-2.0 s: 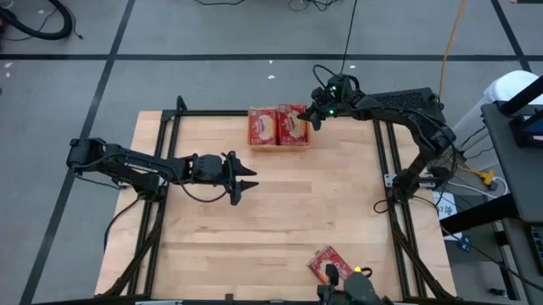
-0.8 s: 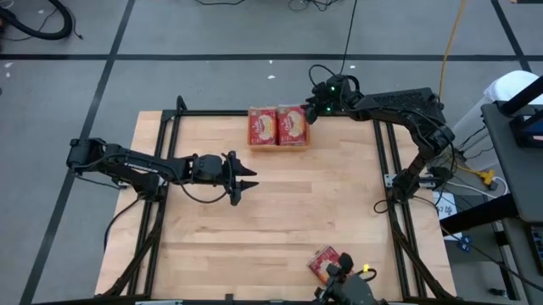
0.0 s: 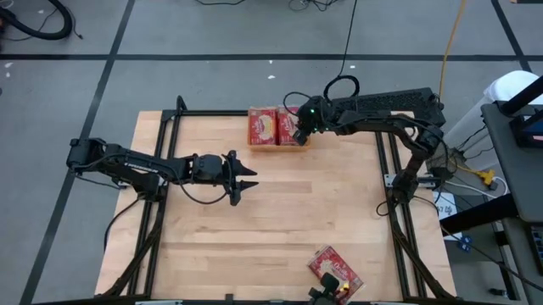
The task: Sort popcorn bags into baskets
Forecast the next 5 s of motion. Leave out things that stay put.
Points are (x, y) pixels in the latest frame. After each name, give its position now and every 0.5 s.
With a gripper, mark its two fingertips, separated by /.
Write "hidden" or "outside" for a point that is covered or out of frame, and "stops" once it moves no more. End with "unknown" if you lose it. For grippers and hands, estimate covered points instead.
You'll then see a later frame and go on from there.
red popcorn bag: (336, 274) (336, 274) (336, 274) (336, 274) (336, 274) (325, 256) (307, 225) (304, 221) (303, 221) (301, 226) (301, 226)
robot's left gripper: (257, 174)/(258, 183) (257, 175)/(258, 183) (260, 180)/(261, 188) (271, 197)/(270, 209) (271, 208)/(269, 217) (271, 208)/(269, 217) (271, 193)/(272, 201) (281, 183)/(283, 192) (284, 196)/(284, 204) (280, 206)/(280, 214) (279, 206)/(279, 221)
robot's right gripper: (296, 125)/(297, 123) (299, 125)/(299, 125) (298, 147)/(298, 146) (319, 212)/(319, 212) (329, 260)/(329, 260) (318, 252)/(318, 252) (290, 212)/(290, 212) (305, 201)/(305, 201) (298, 208)/(298, 208) (291, 213)/(291, 212) (295, 204)/(295, 204)

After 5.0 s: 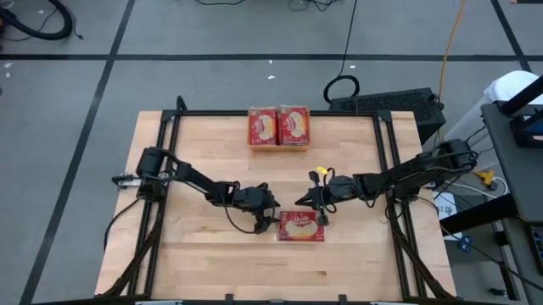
red popcorn bag: (301, 226) (296, 227) (290, 211) (281, 195) (277, 194) (277, 188) (277, 184) (277, 183) (282, 179) (289, 181) (288, 177)
robot's left gripper: (279, 206)/(279, 221) (281, 212)/(280, 213) (278, 190)/(278, 190) (270, 180)/(270, 180) (268, 180)/(268, 180) (270, 176)/(270, 176) (270, 176)/(270, 176) (269, 176)/(269, 176) (268, 170)/(269, 177) (274, 175)/(278, 190) (283, 177)/(284, 181)
robot's right gripper: (295, 204)/(295, 204) (296, 204)/(296, 204) (302, 192)/(302, 191) (304, 212)/(305, 201) (293, 205)/(294, 199) (291, 198)/(295, 189) (294, 193)/(299, 183) (289, 186)/(290, 181) (294, 180)/(294, 179) (307, 179)/(306, 178) (307, 177)/(306, 176)

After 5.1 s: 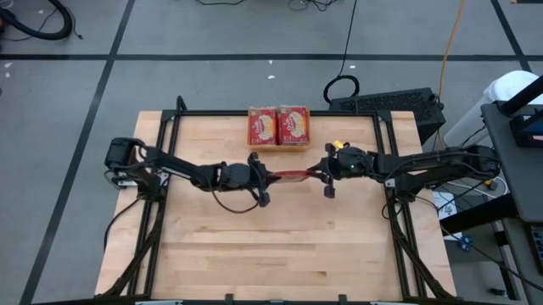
red popcorn bag: (287, 176) (257, 150) (256, 129) (257, 139) (261, 148) (267, 159) (272, 165) (277, 171) (276, 161) (266, 128) (266, 123)
robot's left gripper: (281, 176)/(282, 177) (256, 147)/(257, 147) (245, 124)/(245, 125) (244, 135)/(244, 136) (249, 140)/(250, 143) (237, 135)/(243, 150) (270, 158)/(273, 170) (281, 166)/(283, 176) (276, 166)/(276, 168) (265, 125)/(265, 125) (261, 105)/(262, 106)
robot's right gripper: (307, 174)/(307, 171) (297, 163)/(299, 157) (269, 170)/(269, 165) (261, 150)/(262, 141) (263, 150)/(263, 149) (284, 165)/(284, 165) (289, 180)/(289, 179) (289, 180)/(289, 179) (291, 176)/(291, 172) (304, 163)/(305, 157) (306, 159)/(308, 153)

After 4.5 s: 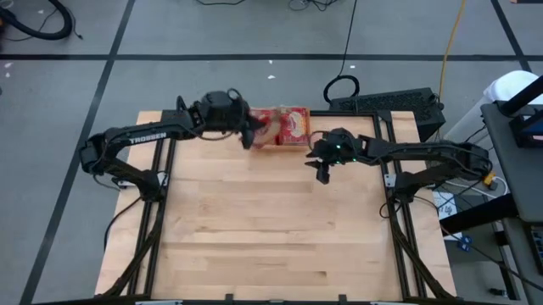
robot's left gripper: (265, 125)/(265, 125) (261, 105)/(262, 106) (261, 109)/(262, 110) (258, 113)/(260, 114) (256, 115)/(259, 116) (270, 122)/(272, 124) (260, 126)/(262, 128) (251, 129)/(253, 131) (256, 122)/(259, 125) (257, 150)/(259, 153) (249, 169)/(249, 169)
robot's right gripper: (304, 163)/(305, 157) (306, 159)/(308, 153) (307, 157)/(308, 150) (307, 157)/(308, 151) (307, 157)/(308, 151) (307, 158)/(308, 152) (307, 154)/(309, 148) (307, 155)/(309, 148) (307, 155)/(309, 149) (309, 157)/(309, 157) (314, 170)/(314, 170)

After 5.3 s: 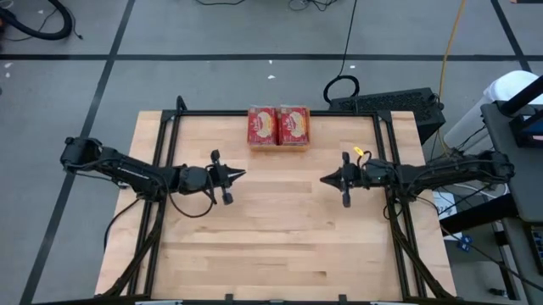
robot's left gripper: (245, 171)/(246, 172) (245, 176)/(245, 176) (245, 183)/(245, 183) (240, 181)/(240, 181) (228, 180)/(228, 180) (228, 184)/(228, 184) (225, 187)/(225, 187) (217, 188)/(217, 188) (210, 191)/(210, 191) (213, 182)/(213, 182) (213, 180)/(213, 182)
robot's right gripper: (320, 180)/(320, 180) (327, 180)/(327, 180) (329, 185)/(329, 185) (335, 191)/(335, 191) (341, 187)/(341, 187) (340, 182)/(340, 182) stops

